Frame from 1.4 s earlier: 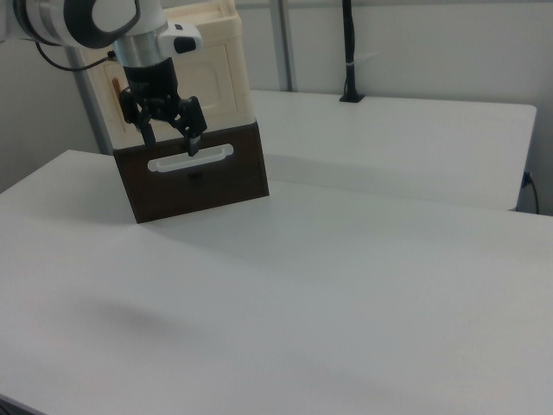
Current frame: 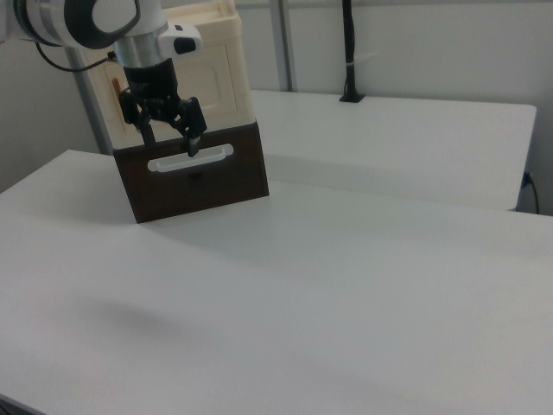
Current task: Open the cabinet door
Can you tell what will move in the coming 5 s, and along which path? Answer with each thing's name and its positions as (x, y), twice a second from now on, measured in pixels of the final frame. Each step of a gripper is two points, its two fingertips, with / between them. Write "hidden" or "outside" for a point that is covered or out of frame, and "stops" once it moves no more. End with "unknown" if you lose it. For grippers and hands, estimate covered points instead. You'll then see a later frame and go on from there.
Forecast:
gripper: (194, 155)/(154, 146) (195, 153)/(153, 147) (182, 136)/(137, 135) (159, 103)/(126, 104) (142, 89)/(122, 89) (131, 86)/(113, 87) (125, 88)/(107, 89) (125, 84)/(110, 85) (120, 84)/(114, 84) (120, 85)/(114, 85) (120, 89)/(114, 89)

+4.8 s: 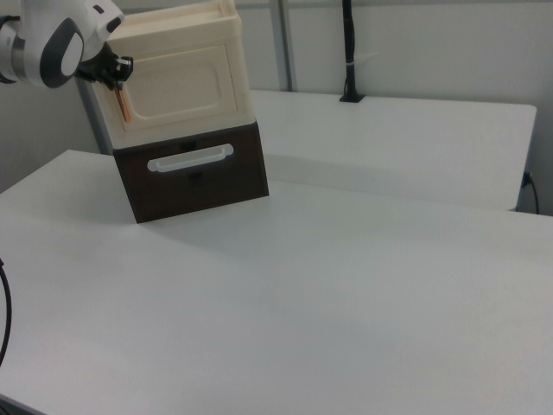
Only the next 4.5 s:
cream cabinet door with copper handle: (174, 88) (174, 90) (176, 93) (186, 97) (207, 99) (229, 101) (238, 100) stops
gripper: (120, 87)/(114, 87) (121, 91)/(115, 91) (131, 101)/(119, 101) (169, 120)/(144, 118) (227, 127)/(193, 123) (272, 135)/(229, 128) (281, 137)/(235, 129) (239, 138)/(195, 128) (193, 137)/(149, 129) (196, 147)/(153, 140)

